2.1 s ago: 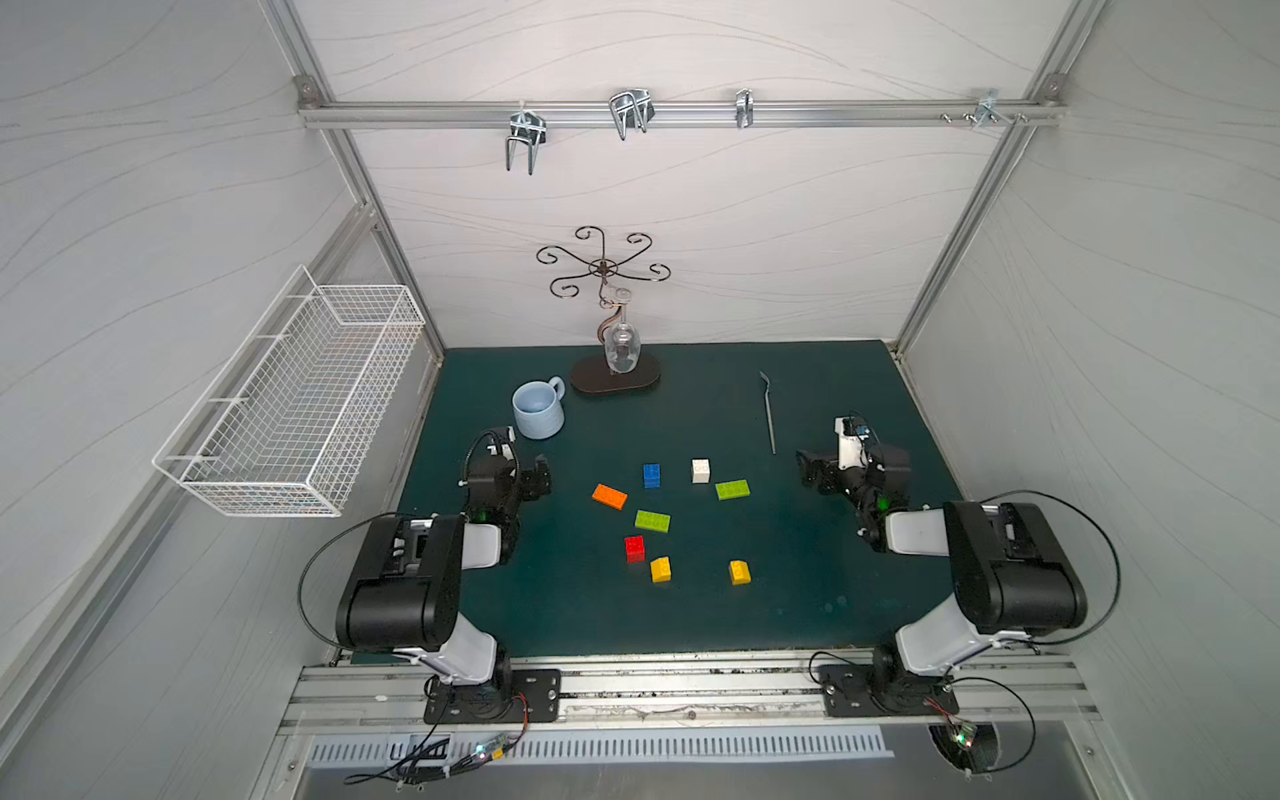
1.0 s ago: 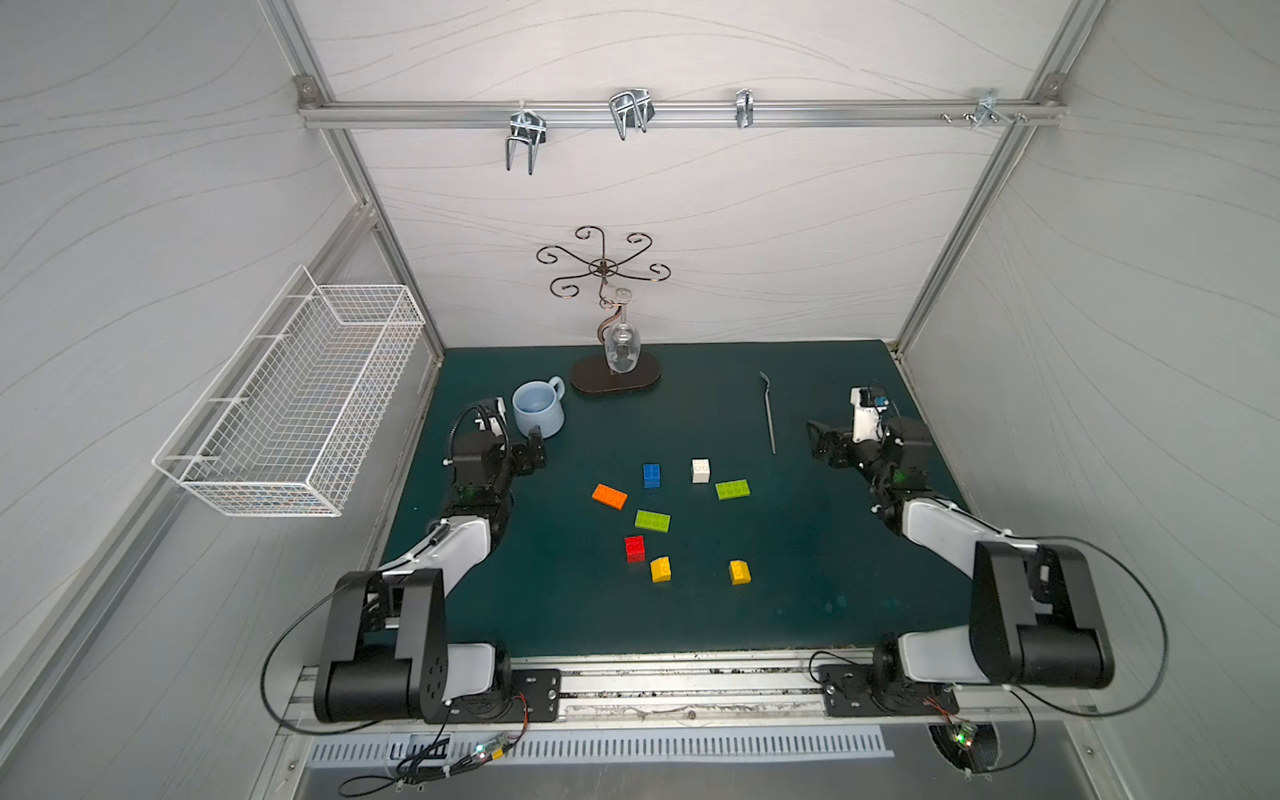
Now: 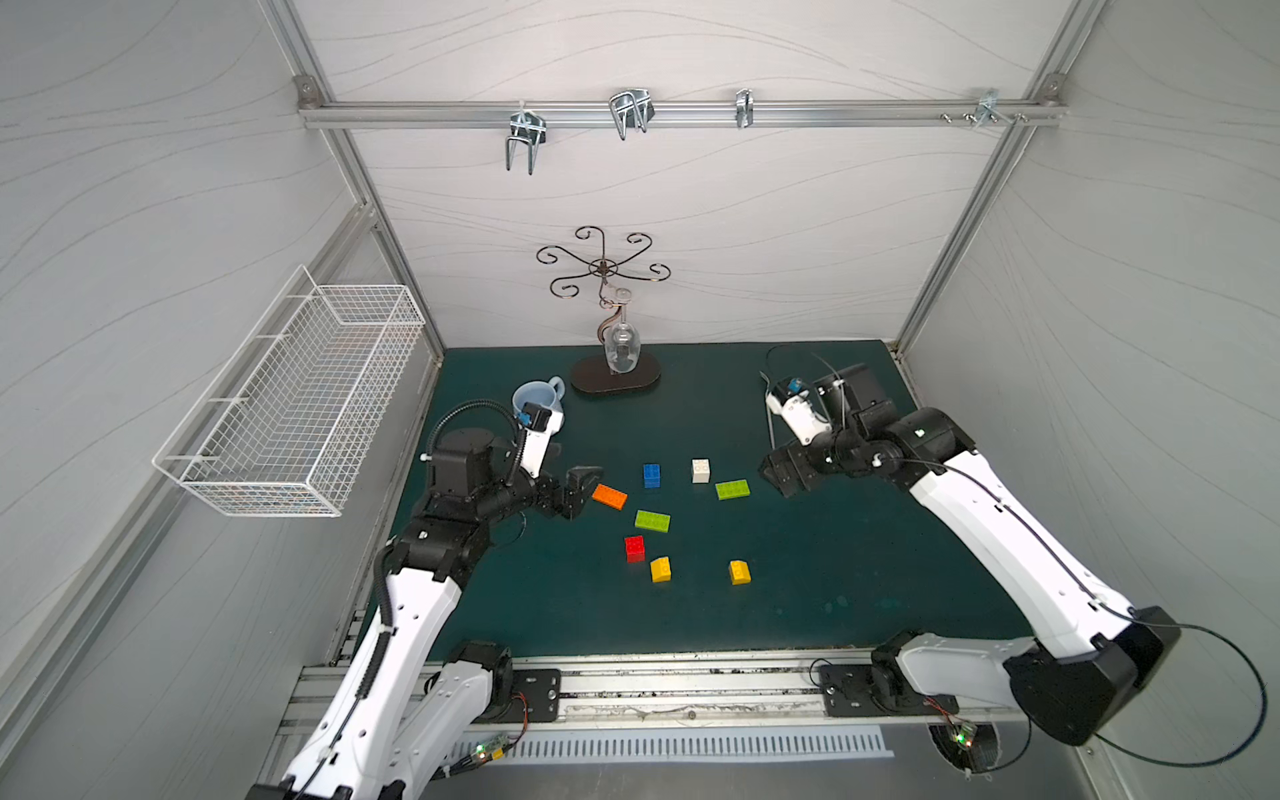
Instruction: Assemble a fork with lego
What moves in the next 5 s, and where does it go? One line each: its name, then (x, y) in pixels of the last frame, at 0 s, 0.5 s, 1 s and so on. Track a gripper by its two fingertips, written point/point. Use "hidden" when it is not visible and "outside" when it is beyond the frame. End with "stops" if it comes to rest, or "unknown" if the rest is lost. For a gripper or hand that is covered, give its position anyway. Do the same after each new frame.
yellow lego brick: (740, 572) (740, 572) (740, 572) (740, 572) (740, 572) (740, 572) (738, 570) (731, 547) (735, 501) (740, 482) (742, 484)
left gripper: (584, 502)/(602, 474) (587, 549)/(609, 521) (594, 560)/(615, 532) (599, 557)/(618, 529) (600, 554)/(620, 526) (602, 556)/(622, 526) (602, 556)/(622, 526) (604, 556)/(624, 528) (611, 552)/(631, 524) stops
right gripper: (782, 496)/(760, 472) (794, 568)/(772, 555) (775, 595)/(768, 575) (757, 589)/(754, 566) (745, 586)/(744, 561) (742, 584)/(740, 560) (740, 580)/(738, 562) (733, 557)/(731, 539) (739, 511)/(735, 493) (744, 492)/(740, 474) (746, 494)/(742, 476)

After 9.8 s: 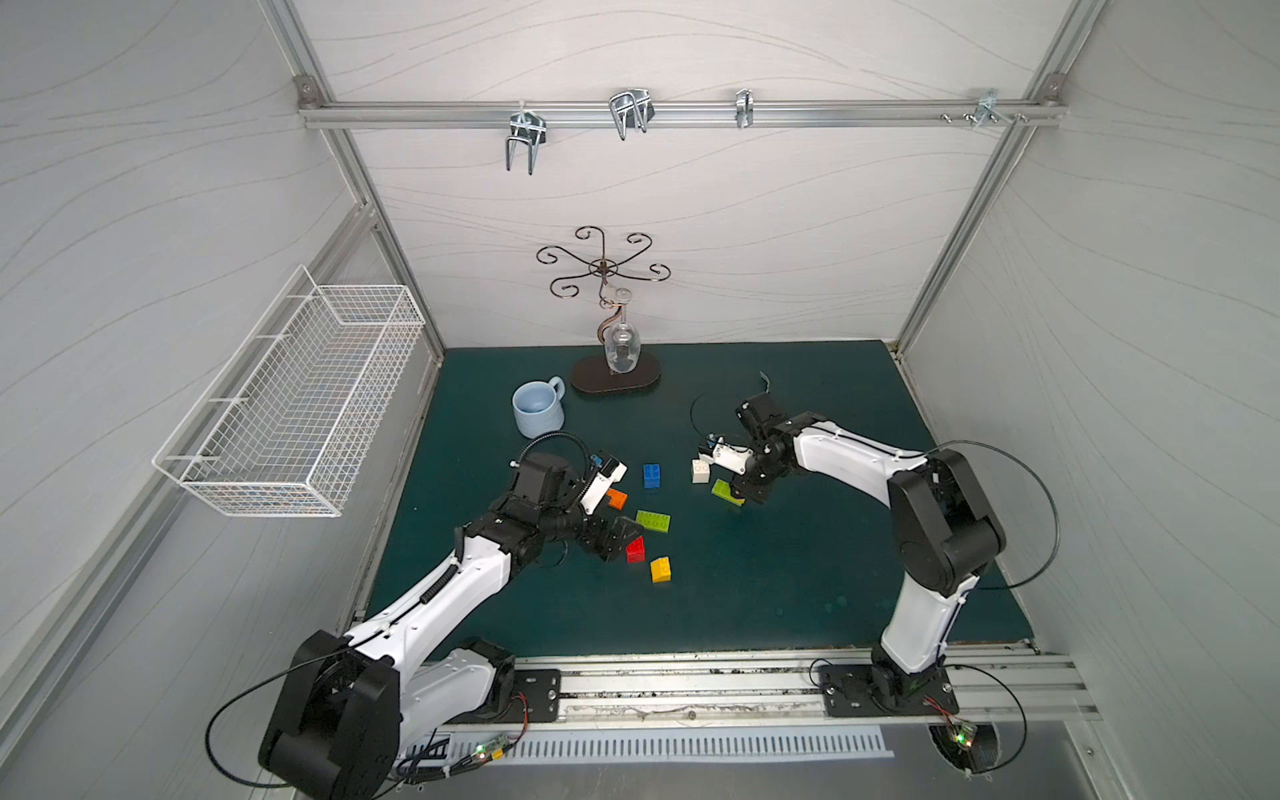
yellow lego brick: (738, 490) (738, 490) (738, 490) (742, 510) (742, 524) stops
lime green lego brick: (728, 492) (728, 492) (728, 492) (732, 513) (732, 526) stops
left gripper: (624, 552)/(644, 528) (624, 552)/(644, 528) (624, 552)/(644, 528) (624, 552)/(644, 527) (624, 552)/(644, 526) (618, 532)/(638, 505) (601, 516)/(617, 489) (575, 513)/(578, 485) (564, 522)/(564, 494) stops
right gripper: (736, 498)/(744, 482) (736, 498)/(744, 482) (736, 498)/(744, 482) (741, 518)/(747, 502) (742, 534)/(746, 512) (732, 514)/(740, 492) (712, 524)/(719, 502) (680, 568)/(680, 546) (670, 580)/(668, 556) stops

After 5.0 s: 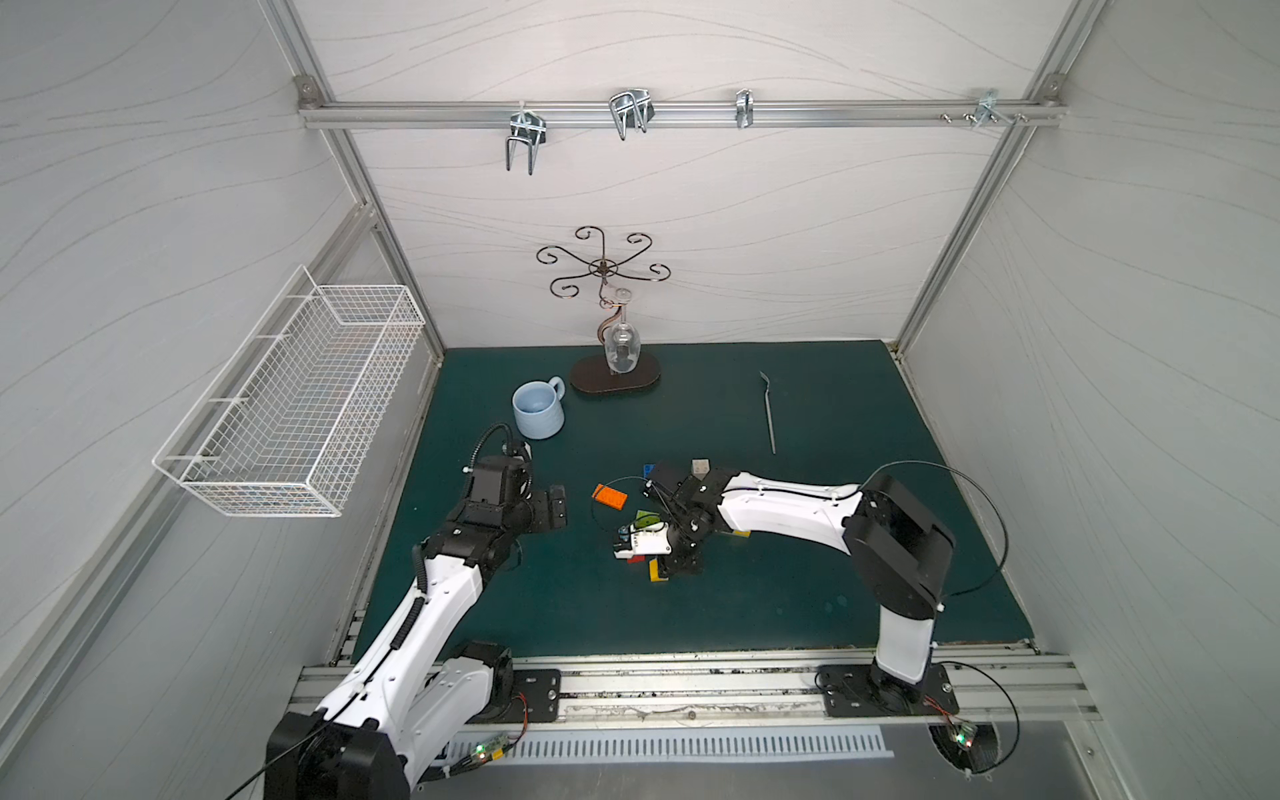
yellow lego brick: (658, 570) (662, 540) (650, 508) (649, 511) (647, 514) (646, 517) (646, 518) (646, 516) (646, 516) (653, 518) (680, 520)
lime green lego brick: (652, 520) hidden (652, 520) (652, 520) (652, 520) (652, 520) (652, 520) (652, 520) (652, 520) (661, 523) (688, 526)
right gripper: (662, 578)/(660, 560) (666, 550)/(664, 532) (652, 518)/(656, 500) (649, 519)/(653, 503) (647, 522)/(651, 506) (646, 525)/(650, 509) (646, 526)/(650, 510) (646, 524)/(650, 508) (646, 522)/(650, 506) (653, 524)/(655, 508) (681, 525)/(684, 509)

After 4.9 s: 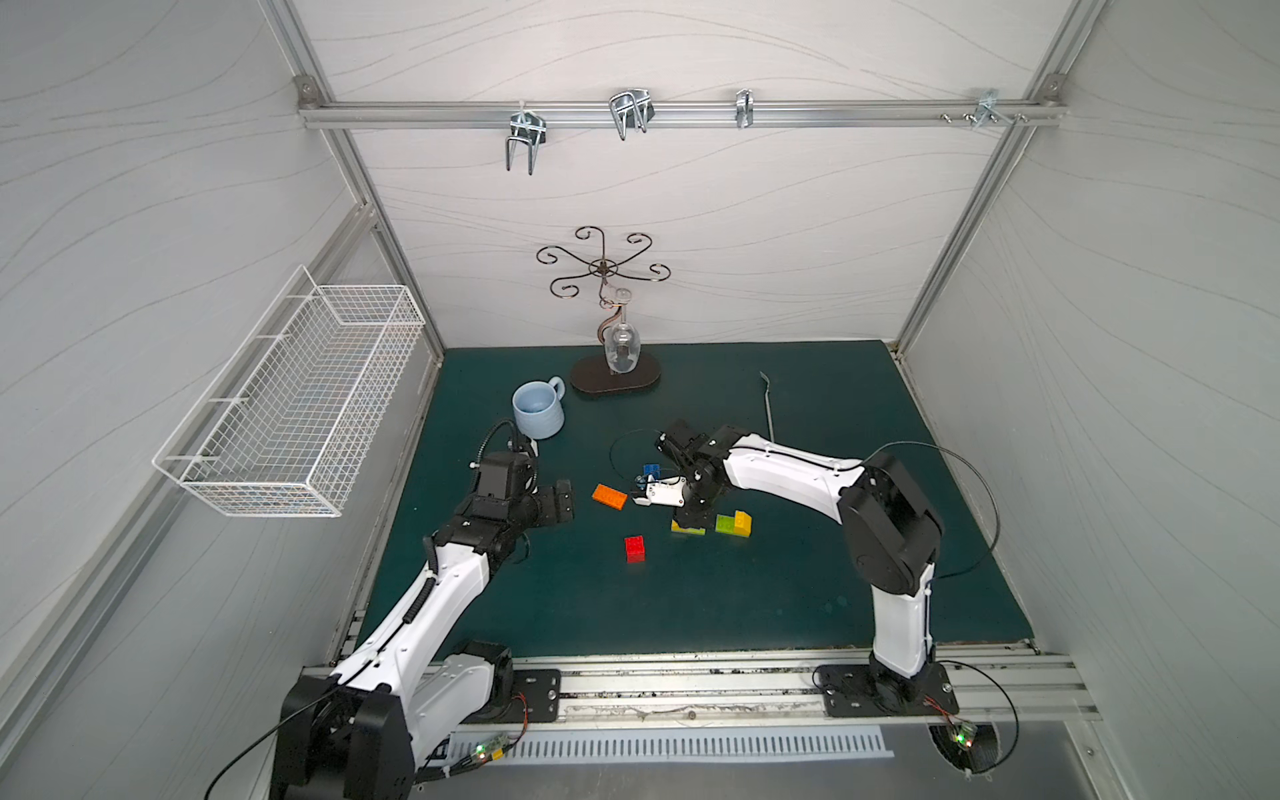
blue lego brick: (652, 474) (652, 474) (652, 474) hidden hidden (652, 474) (652, 474) (650, 477) (658, 481) (690, 472) (716, 503)
left gripper: (572, 516)/(572, 486) (572, 516)/(572, 486) (572, 510)/(572, 482) (572, 514)/(572, 485) (572, 516)/(572, 486) (572, 516)/(572, 486) (573, 515)/(573, 485) (574, 514)/(574, 484) (576, 516)/(576, 486) (590, 512)/(602, 484) (606, 526)/(621, 498)
right gripper: (682, 526)/(684, 510) (679, 523)/(683, 503) (662, 502)/(666, 480) (652, 492)/(657, 470) (649, 490)/(654, 467) (649, 492)/(653, 468) (648, 489)/(652, 468) (651, 488)/(654, 468) (660, 490)/(662, 471) (692, 480)/(698, 462) (718, 510)/(722, 493)

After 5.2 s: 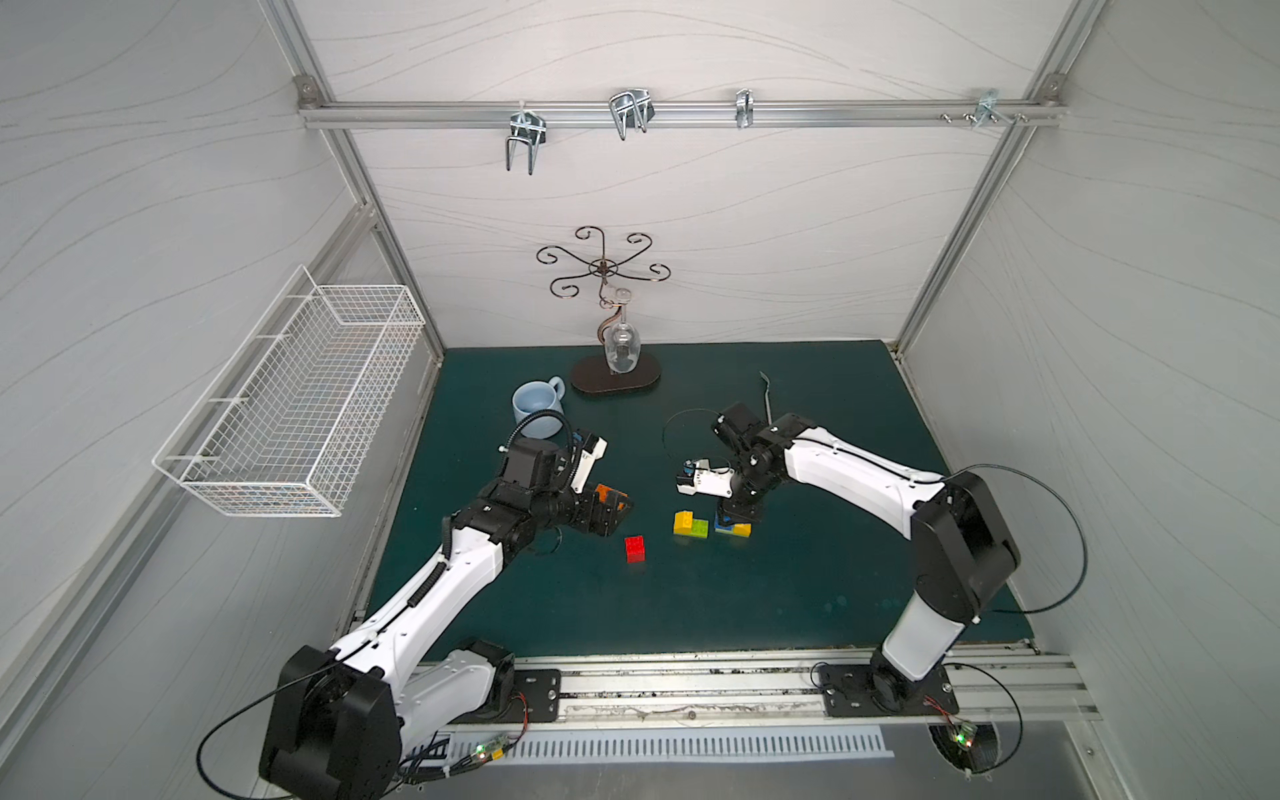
left gripper: (612, 532)/(628, 504) (612, 534)/(628, 506) (610, 536)/(624, 510) (609, 536)/(623, 510) (609, 536)/(623, 510) (608, 536)/(622, 510) (608, 536)/(622, 510) (608, 536)/(622, 510) (604, 532)/(619, 508) (582, 515)/(603, 500) (560, 498)/(587, 492)

